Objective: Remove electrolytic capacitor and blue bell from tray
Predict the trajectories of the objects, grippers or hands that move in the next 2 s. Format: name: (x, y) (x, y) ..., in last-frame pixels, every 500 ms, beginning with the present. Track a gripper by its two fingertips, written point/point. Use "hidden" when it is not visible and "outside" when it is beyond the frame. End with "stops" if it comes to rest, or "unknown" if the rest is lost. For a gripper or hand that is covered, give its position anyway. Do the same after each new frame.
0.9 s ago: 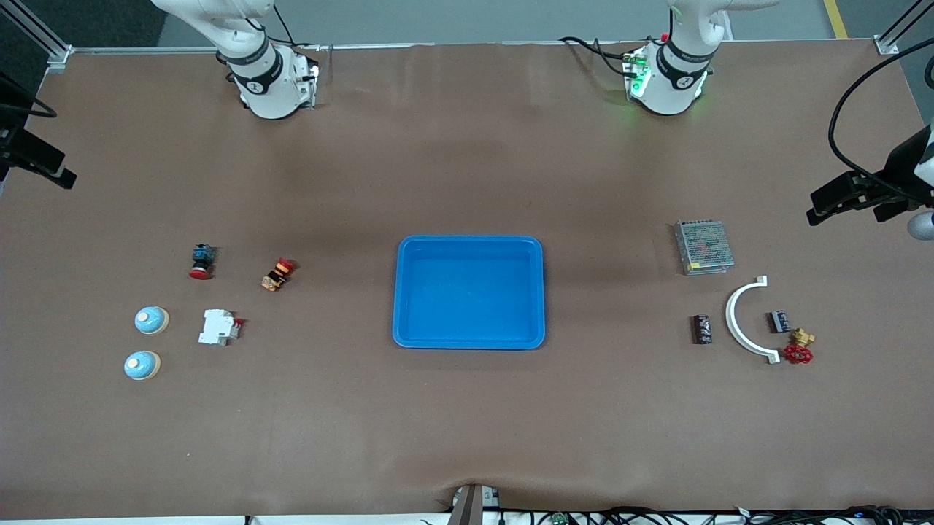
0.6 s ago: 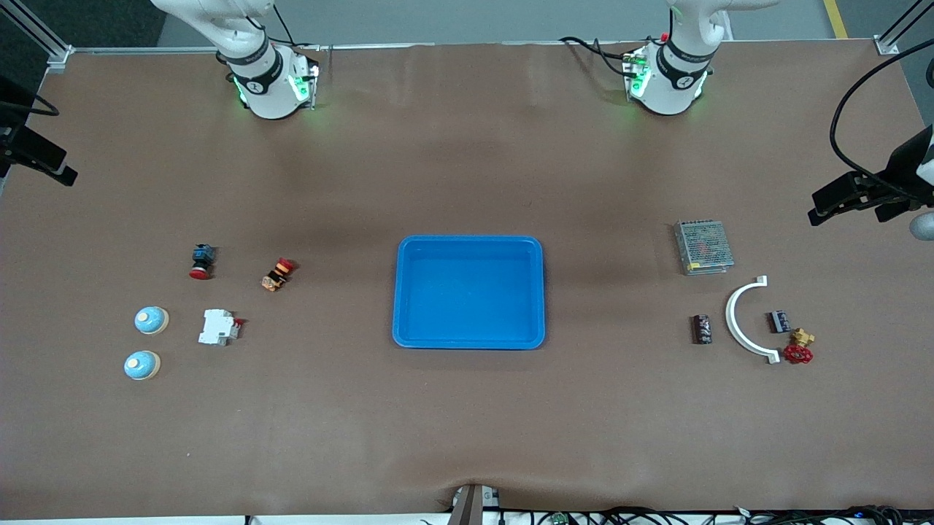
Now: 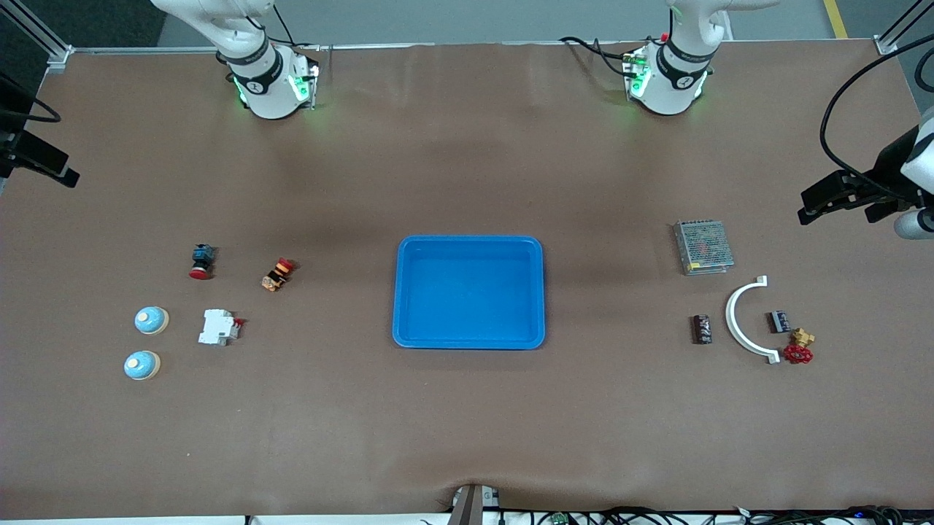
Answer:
robot's right gripper: (14, 173)/(75, 181) (14, 185)/(76, 191) outside/(66, 195) (6, 200)/(76, 202) (18, 195)/(84, 199)

